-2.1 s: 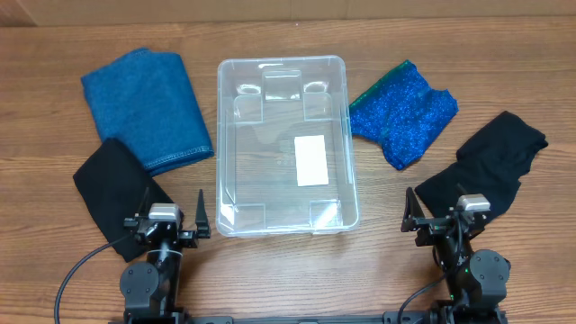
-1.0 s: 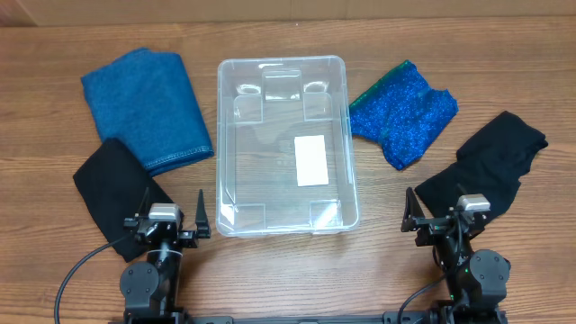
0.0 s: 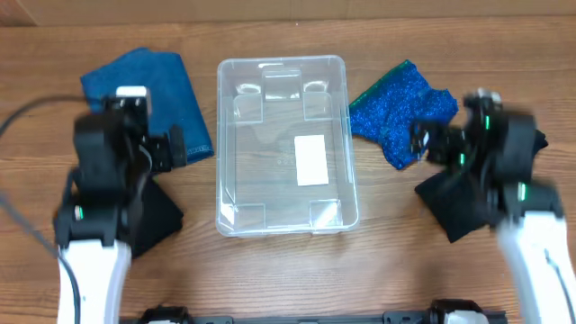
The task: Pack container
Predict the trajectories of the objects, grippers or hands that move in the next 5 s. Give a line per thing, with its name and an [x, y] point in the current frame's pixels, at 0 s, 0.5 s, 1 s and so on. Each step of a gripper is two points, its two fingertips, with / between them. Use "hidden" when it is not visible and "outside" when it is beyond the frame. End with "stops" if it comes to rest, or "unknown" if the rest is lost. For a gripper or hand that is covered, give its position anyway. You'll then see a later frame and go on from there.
blue sequined cloth: [402, 113] [402, 113] [402, 113] [399, 113] [373, 101] [319, 70] [284, 124] [275, 135] [278, 137] stops
robot's left gripper: [121, 128]/[176, 126] [140, 112]/[191, 112] [140, 113]/[191, 113] [140, 113]/[191, 113] [140, 113]/[191, 113] [140, 113]/[191, 113] [85, 143]/[134, 125] [64, 154]/[112, 129] stops
robot's right gripper: [410, 123]/[452, 134] [429, 115]/[457, 139] [417, 120]/[441, 144] [414, 127]/[416, 129] [416, 97]/[417, 98] [331, 77]/[333, 76] [291, 118]/[292, 118] [285, 126]/[286, 126] [272, 130]/[290, 122] [292, 97]/[331, 84] [495, 71]/[547, 105]

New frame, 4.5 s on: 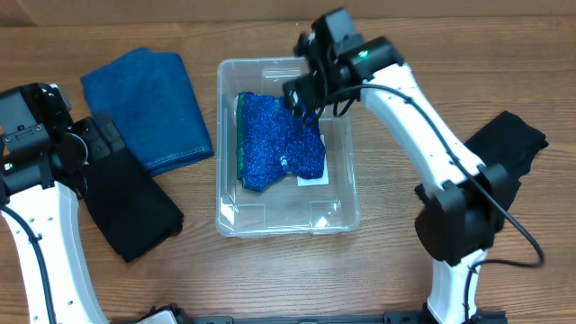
narrow folded black cloth: [465, 196] [465, 196] [465, 196] [465, 196] [450, 190] [415, 154] [359, 107] [311, 126] stops
robot's right gripper: [292, 97]/[331, 84] [495, 71]/[547, 105] [532, 167]/[563, 211] [474, 184]/[496, 217] [460, 189]/[464, 195] [452, 150]/[454, 152] [345, 106]/[348, 105] [311, 126]/[313, 125] [312, 85]/[355, 71] [492, 71]/[534, 102] [500, 155]/[525, 189]

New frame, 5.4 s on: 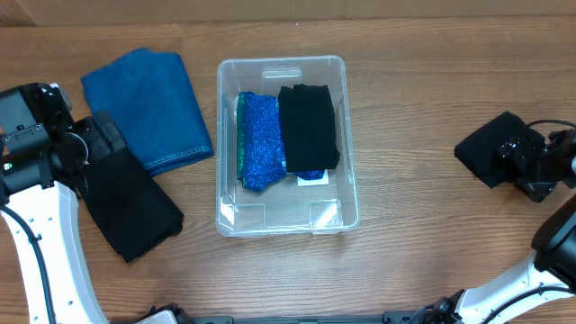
small folded black cloth: [501, 148] [493, 146] [477, 79] [289, 162] [289, 192] [297, 194] stops
large folded black cloth: [128, 200] [128, 200] [128, 200] [128, 200] [128, 200] [128, 200] [128, 200] [129, 200] [131, 199] [154, 154] [183, 98]
robot's left gripper: [66, 153]/[113, 129] [66, 153]/[113, 129] [66, 153]/[113, 129] [66, 153]/[114, 129] [66, 153]/[113, 129] [66, 153]/[113, 129] [68, 160]/[115, 134] [71, 226]/[98, 187] [108, 227]/[132, 196] [122, 202]/[123, 201] [162, 99]/[164, 99]
robot's right gripper: [494, 153]/[518, 185] [491, 159]/[492, 160] [473, 87]/[474, 88] [309, 165]/[309, 163] [302, 195]/[301, 194] [306, 194]/[305, 156] [390, 62]/[444, 45] [467, 73]/[515, 88] stops

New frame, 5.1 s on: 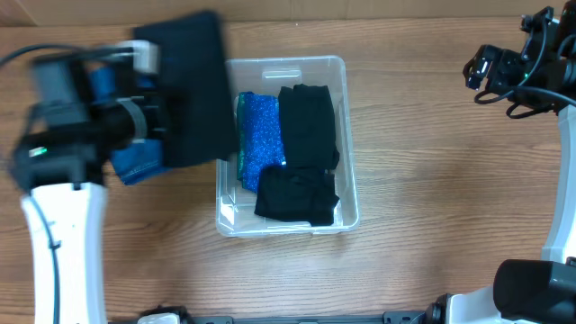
large folded black cloth: [187, 90] [276, 158] [289, 180] [290, 185] stops
robot's left gripper: [190, 100]/[192, 100] [274, 153]/[275, 155] [283, 173]/[283, 175] [286, 167]/[289, 201] [292, 112]/[307, 133] [302, 176]/[303, 177] [301, 182]/[301, 182] [195, 81]/[242, 93] [70, 135]/[103, 107] [90, 152]/[115, 126] [112, 137]/[135, 114]
robot's right gripper: [465, 72]/[512, 87] [461, 74]/[507, 90] [461, 77]/[506, 92] [461, 77]/[507, 92] [461, 78]/[507, 93] stops

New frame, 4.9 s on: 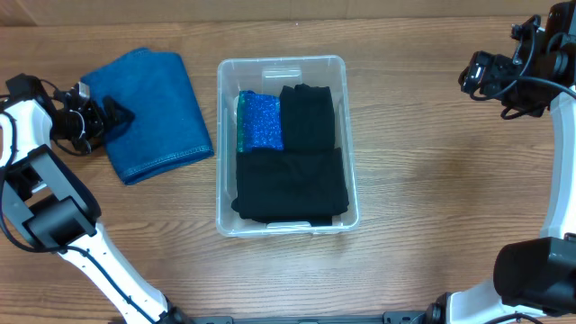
folded blue jeans: [148, 114] [158, 111] [156, 59] [309, 92] [318, 126] [291, 136] [284, 135] [283, 141] stops
robot's left gripper: [111, 137]/[134, 114] [137, 125]/[139, 122] [143, 50]/[148, 49] [303, 90]/[308, 89] [285, 125]/[290, 124] [256, 131]/[272, 132] [193, 75]/[214, 75] [252, 113]/[252, 113] [245, 112]/[246, 112] [98, 79]/[150, 61] [89, 108]/[147, 93]
robot's right gripper: [460, 81]/[506, 97] [460, 83]/[505, 98] [460, 83]/[505, 98] [459, 84]/[505, 99] [459, 84]/[505, 99] [459, 84]/[505, 99] [459, 84]/[505, 100] [459, 84]/[505, 100] [459, 84]/[505, 100] [424, 58]/[471, 66] [453, 90]/[510, 96]

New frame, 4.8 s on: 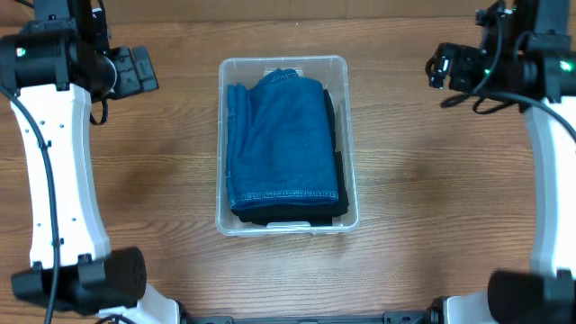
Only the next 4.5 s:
robot's left gripper: [96, 94]/[149, 78] [104, 205]/[162, 191] [115, 245]/[172, 231] [116, 245]/[172, 231] [116, 245]/[172, 231] [116, 245]/[172, 231] [127, 226]/[179, 216] [133, 196]/[181, 187] [143, 194]/[190, 188] [143, 194]/[190, 188]
robot's right gripper: [429, 69]/[477, 78] [440, 191]/[495, 196] [437, 211]/[491, 215] [426, 190]/[479, 184] [409, 184]/[456, 179] stops

